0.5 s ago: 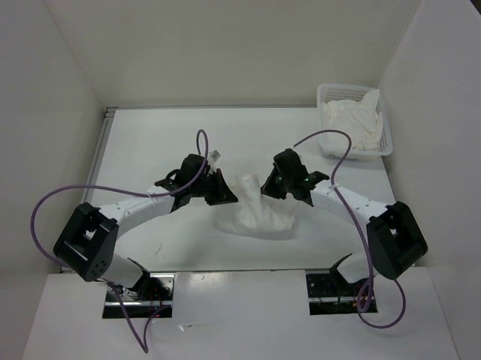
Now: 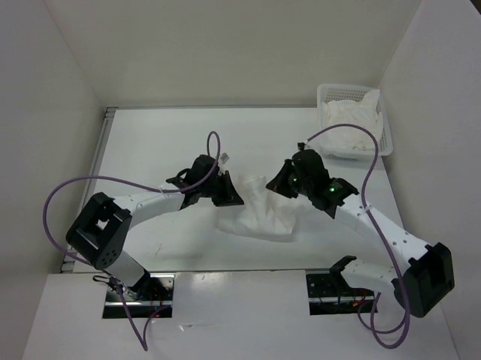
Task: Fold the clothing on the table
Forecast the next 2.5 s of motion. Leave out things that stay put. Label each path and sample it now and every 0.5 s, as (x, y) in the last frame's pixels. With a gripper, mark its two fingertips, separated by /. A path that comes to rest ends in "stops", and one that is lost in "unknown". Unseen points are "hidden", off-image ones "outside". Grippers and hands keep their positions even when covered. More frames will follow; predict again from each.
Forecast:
robot's left gripper: (243, 202)/(243, 202) (236, 192)/(236, 192) (234, 194)/(234, 194) (229, 199)/(232, 198) (210, 193)/(220, 192) (178, 201)/(198, 196)
robot's right gripper: (267, 186)/(267, 186) (254, 198)/(254, 198) (272, 206)/(272, 206) (273, 206)/(273, 206) (331, 167)/(337, 173) (318, 171)/(333, 186)

